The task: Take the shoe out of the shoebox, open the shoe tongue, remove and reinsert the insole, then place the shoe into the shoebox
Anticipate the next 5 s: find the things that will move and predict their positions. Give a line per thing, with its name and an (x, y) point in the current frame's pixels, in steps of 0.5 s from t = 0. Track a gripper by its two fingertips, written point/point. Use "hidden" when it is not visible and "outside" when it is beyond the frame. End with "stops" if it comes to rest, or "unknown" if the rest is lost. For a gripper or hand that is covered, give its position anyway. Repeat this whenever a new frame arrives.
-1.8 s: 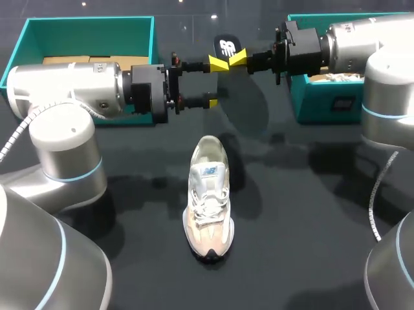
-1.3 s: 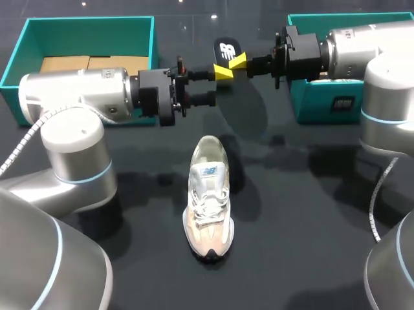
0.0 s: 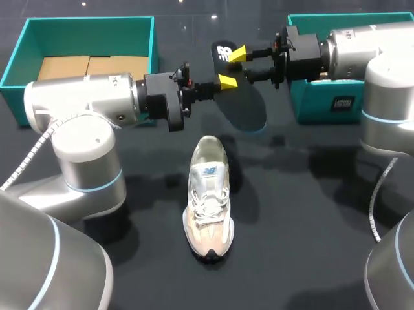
black and blue insole: (239, 90) (223, 97) (208, 105) (195, 97) (192, 92) (178, 79) (179, 70) (186, 72) (191, 86) (197, 100) (201, 104)
robot's left gripper: (236, 85)/(236, 87) (217, 90)/(217, 92) (208, 102)/(208, 104) (193, 97)/(193, 99) (190, 96)/(190, 99) (177, 91)/(177, 93) (179, 76)/(178, 77) (188, 75)/(188, 75) (192, 84)/(192, 83) (199, 91)/(200, 89) (206, 100)/(206, 98)
robot's right gripper: (228, 60)/(229, 73) (236, 61)/(239, 90) (238, 61)/(240, 91) (238, 61)/(240, 91) (264, 68)/(266, 97) (273, 74)/(274, 103) (273, 74)/(274, 103) (273, 74)/(274, 103) (273, 74)/(274, 103) (273, 74)/(274, 103) (265, 76)/(273, 102)

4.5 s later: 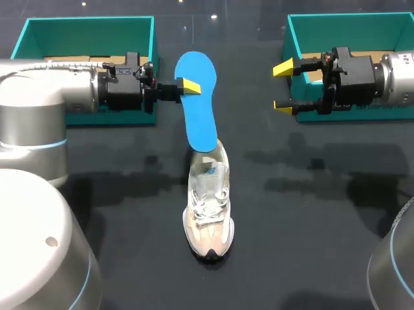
black and blue insole: (197, 100) (201, 104) (204, 108) (207, 112) stops
robot's left gripper: (199, 91)/(200, 89) (206, 100)/(206, 98) stops
robot's right gripper: (273, 74)/(274, 103) (265, 76)/(273, 102) (254, 61)/(275, 84) (229, 51)/(263, 69) (205, 51)/(247, 61) (185, 58)/(231, 61) (174, 63)/(220, 60) (177, 55)/(223, 57) (196, 54)/(241, 61) (216, 56)/(258, 69) (239, 61)/(276, 80)

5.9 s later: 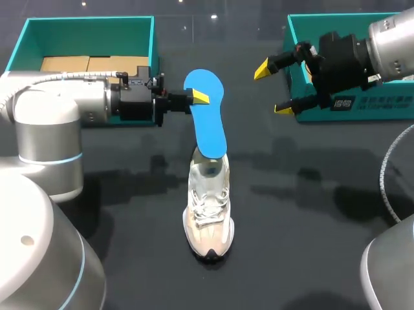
black and blue insole: (207, 112) (204, 99) (195, 74) (193, 62) (192, 58) (195, 67) (197, 75) (199, 82) (201, 89) (203, 91) (206, 91)
robot's left gripper: (208, 102)/(208, 100) (205, 92)/(206, 91) (197, 75)/(198, 74) (197, 72)/(197, 73) (194, 73)/(194, 74) (195, 79)/(196, 82) (198, 85)/(198, 87) (198, 89)/(198, 91) (199, 86)/(199, 88) (203, 87)/(203, 88) (204, 89)/(204, 91)
robot's right gripper: (255, 77)/(273, 107) (262, 80)/(270, 112) (263, 82)/(268, 114) (259, 81)/(265, 114) (257, 79)/(262, 113) (254, 78)/(259, 111) (253, 78)/(258, 112) (253, 78)/(258, 112) (251, 78)/(256, 111) (236, 82)/(240, 111) (227, 90)/(232, 114)

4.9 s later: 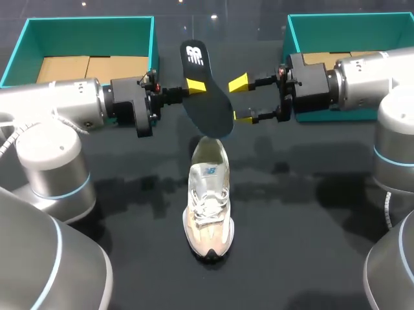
black and blue insole: (205, 92) (208, 90) (210, 88) (210, 88) (211, 89) (213, 90) (218, 90) (221, 91) (222, 89) (222, 85) (225, 84)
robot's left gripper: (204, 89)/(204, 91) (207, 88)/(206, 89) (209, 86)/(209, 87) (210, 85)/(209, 87) (210, 86)/(210, 87) (210, 84)/(209, 91) (186, 85)/(181, 116) (172, 88)/(161, 119) (167, 90)/(152, 124) (160, 96)/(143, 131) (162, 96)/(143, 128)
robot's right gripper: (229, 89)/(234, 114) (219, 88)/(224, 112) (214, 95)/(217, 106) (210, 97)/(212, 105) (210, 101)/(211, 105) (211, 102)/(211, 103) (218, 101)/(219, 102) (221, 102)/(221, 103) (224, 100)/(224, 101) stops

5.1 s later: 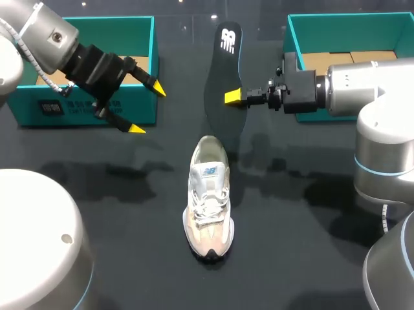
black and blue insole: (226, 83) (228, 93) (224, 97) (219, 100) (215, 103) (211, 103) (208, 103) (207, 103) (204, 101) (203, 105) (206, 106)
robot's left gripper: (162, 99)/(145, 131) (173, 117)/(160, 148) (171, 127)/(161, 157) (177, 137)/(170, 165) (180, 145)/(174, 173) (183, 147)/(177, 175) (186, 146)/(181, 174) (185, 147)/(180, 176) (185, 147)/(180, 176) (185, 146)/(181, 175) (183, 149)/(180, 179)
robot's right gripper: (225, 99)/(225, 100) (227, 106)/(228, 107) (224, 112)/(224, 112) (218, 117)/(218, 117) (213, 122)/(213, 122) (209, 121)/(209, 121) (207, 121)/(207, 121) (206, 121)/(206, 121) (203, 120)/(203, 120) (201, 124)/(202, 124) (204, 126)/(204, 125)

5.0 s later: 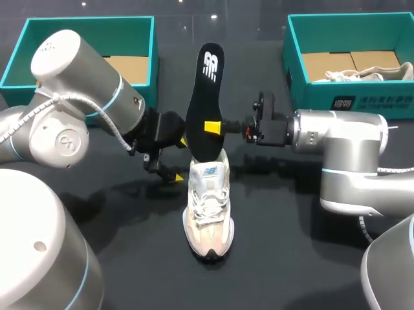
black and blue insole: (206, 106) (207, 107) (209, 107) (210, 112) (211, 118) (210, 125) (209, 132) (207, 137) stops
robot's right gripper: (204, 126)/(204, 125) (206, 127)/(206, 127) (206, 126)/(206, 126) (208, 131)/(208, 131) (208, 136)/(209, 135) (207, 143)/(207, 143) (208, 153)/(208, 152) (207, 159)/(207, 158) (205, 162)/(205, 161) (205, 162)/(206, 161) (202, 159)/(203, 158)

